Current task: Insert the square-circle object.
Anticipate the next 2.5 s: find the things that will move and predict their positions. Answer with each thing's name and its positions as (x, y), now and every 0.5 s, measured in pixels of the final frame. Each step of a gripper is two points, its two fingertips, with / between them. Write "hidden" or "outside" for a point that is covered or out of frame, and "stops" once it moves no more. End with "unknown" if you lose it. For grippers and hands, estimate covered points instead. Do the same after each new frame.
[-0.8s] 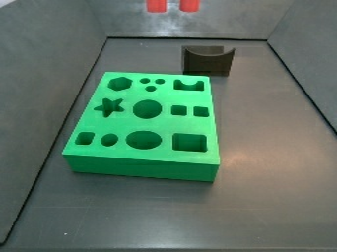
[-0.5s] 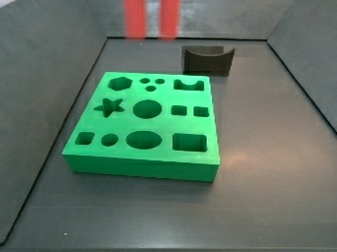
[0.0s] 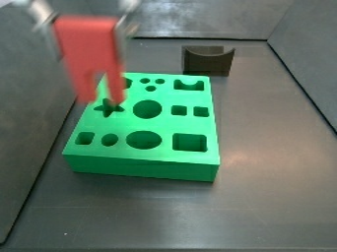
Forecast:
red two-pronged peg: (92, 55) (83, 97) (85, 104) (94, 112) (95, 119) (93, 124)
robot gripper: (58, 59)/(122, 60) (54, 99)/(110, 102) (58, 106)/(112, 110) (69, 114)/(121, 120) (71, 123)/(121, 128) (69, 129)/(118, 132)

